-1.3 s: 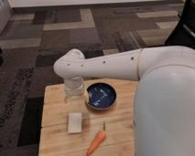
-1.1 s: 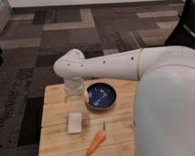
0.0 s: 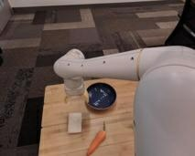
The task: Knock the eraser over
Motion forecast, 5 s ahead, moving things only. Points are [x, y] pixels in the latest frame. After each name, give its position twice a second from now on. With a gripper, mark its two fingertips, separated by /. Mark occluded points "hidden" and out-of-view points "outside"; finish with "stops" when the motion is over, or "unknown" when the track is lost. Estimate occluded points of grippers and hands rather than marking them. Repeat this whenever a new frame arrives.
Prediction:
robot's right gripper: [68, 101]/[88, 99] [68, 101]/[87, 99] [68, 101]/[87, 99] [68, 101]/[87, 99] [68, 101]/[87, 99] [69, 101]/[88, 99] [79, 97]/[97, 96] [106, 95]/[124, 95] [107, 95]/[126, 95] [113, 94]/[132, 96] [123, 95]/[141, 98]

